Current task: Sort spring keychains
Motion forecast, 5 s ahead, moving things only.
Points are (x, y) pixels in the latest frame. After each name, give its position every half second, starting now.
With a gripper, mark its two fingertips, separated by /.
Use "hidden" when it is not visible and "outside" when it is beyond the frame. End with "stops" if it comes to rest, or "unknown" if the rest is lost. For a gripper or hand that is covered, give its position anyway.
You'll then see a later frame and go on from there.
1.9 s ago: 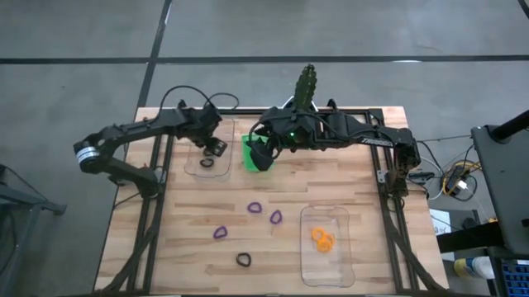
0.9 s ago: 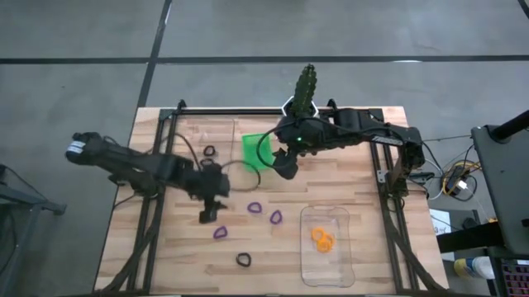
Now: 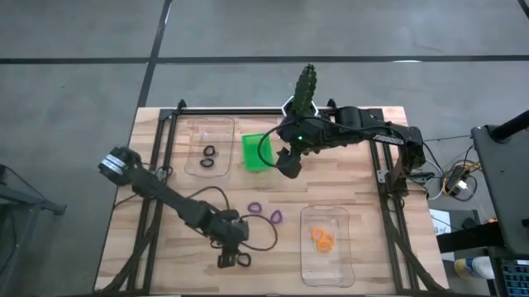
black spring keychain: (244, 260) (244, 260) hidden hidden hidden hidden hidden (215, 146) (216, 152) hidden hidden
left gripper: (233, 248)/(237, 239) (237, 256)/(243, 248) (238, 257)/(242, 252) (236, 244)/(238, 242) (225, 208)/(227, 206) (210, 156)/(212, 154) (210, 144)/(212, 142) (212, 145)/(215, 142) (212, 150)/(217, 146) (217, 152)/(219, 146) (223, 154)/(222, 147)
right gripper: (280, 162)/(277, 153) (282, 173)/(278, 165) (282, 173)/(278, 165) (281, 171)/(277, 163) (282, 167)/(278, 158) (282, 167)/(278, 158) (282, 167)/(278, 158) (282, 167)/(277, 159) (281, 167)/(277, 159) (280, 180)/(276, 172) (279, 193)/(275, 185)

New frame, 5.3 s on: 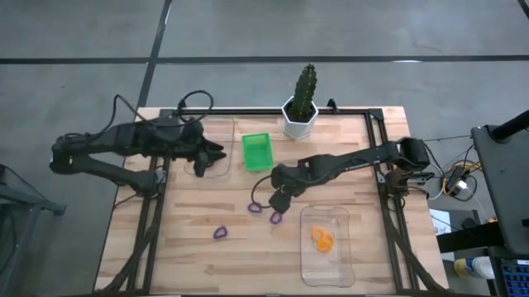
purple spring keychain: (276, 217) hidden hidden hidden hidden hidden hidden hidden hidden hidden (255, 155)
right gripper: (279, 200)/(274, 192) (276, 214)/(271, 207) (275, 214)/(271, 209) (274, 211)/(272, 208) (270, 197)/(268, 195) (264, 176)/(262, 173) (258, 154)/(256, 152) (257, 158)/(254, 153) (255, 161)/(252, 154) (257, 180)/(254, 173) (259, 199)/(256, 191)

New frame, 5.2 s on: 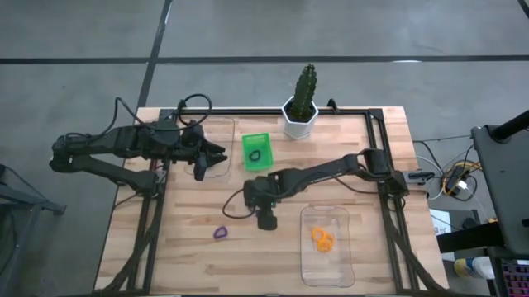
left gripper: (228, 158)/(226, 149) (228, 157)/(226, 149) (228, 157)/(226, 148) (228, 157)/(226, 148) (228, 157)/(226, 148) (227, 157)/(225, 149) (227, 158)/(224, 150) (226, 159)/(224, 151) (228, 167)/(226, 159) (222, 209)/(223, 200) (217, 229)/(220, 220)
right gripper: (260, 207)/(256, 199) (260, 209)/(257, 201) (260, 210)/(258, 203) (260, 210)/(259, 206) (260, 207)/(259, 204) (257, 190)/(255, 188) (257, 161)/(255, 159) (258, 159)/(255, 156) (255, 159)/(251, 153) (251, 160)/(246, 153) (252, 170)/(247, 161)

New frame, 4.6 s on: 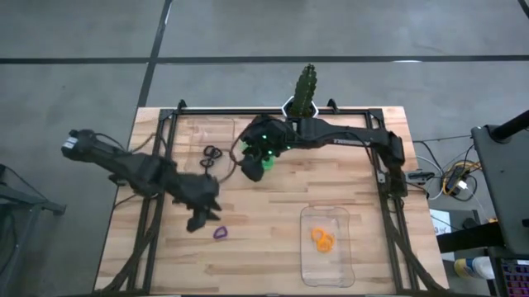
purple spring keychain: (221, 233) (221, 233) hidden hidden hidden hidden hidden (231, 210) (226, 191) stops
left gripper: (221, 219)/(222, 210) (217, 232)/(220, 223) (217, 236)/(220, 228) (217, 237)/(221, 229) (218, 235)/(220, 231) (219, 233)/(220, 230) (223, 224)/(224, 222) (230, 211)/(230, 209) (223, 192)/(223, 190) (225, 193)/(225, 191) (225, 189)/(226, 184)
right gripper: (250, 161)/(245, 153) (252, 172)/(248, 163) (252, 173)/(248, 164) (252, 173)/(248, 164) (252, 173)/(248, 164) (252, 173)/(248, 164) (253, 169)/(251, 159) (258, 162)/(259, 147) (241, 188)/(239, 173) (231, 194)/(229, 180) (231, 192)/(230, 185)

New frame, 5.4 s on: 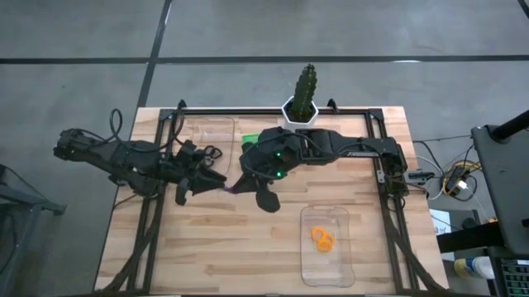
purple spring keychain: (229, 190) hidden hidden hidden hidden hidden hidden hidden (262, 153) stops
left gripper: (225, 186)/(227, 178) (221, 181)/(223, 171) (221, 178)/(223, 168) (221, 177)/(223, 167) (220, 175)/(222, 166) (218, 171)/(218, 165) (212, 165)/(211, 161) (192, 155)/(192, 153) (186, 155)/(186, 153) (192, 166)/(192, 164) (199, 177)/(199, 175)
right gripper: (231, 191)/(231, 189) (246, 168)/(245, 165) (255, 158)/(254, 156) (262, 153)/(258, 149) (260, 156)/(255, 151) (249, 163)/(248, 159) (243, 169)/(243, 166) (257, 167)/(257, 165) (295, 156)/(295, 154) (309, 162)/(309, 161) (323, 169)/(323, 167)

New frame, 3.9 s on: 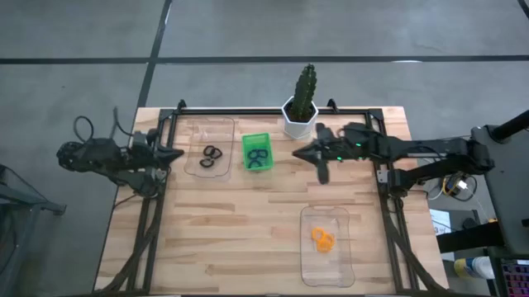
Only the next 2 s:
left gripper: (184, 153)/(184, 151) (191, 164)/(191, 162) (198, 175)/(198, 173) (204, 186)/(204, 184) (207, 186)/(207, 185)
right gripper: (292, 154)/(292, 153) (306, 161)/(306, 159) (320, 167)/(320, 166) (335, 174)/(335, 172) (333, 177)/(333, 176)

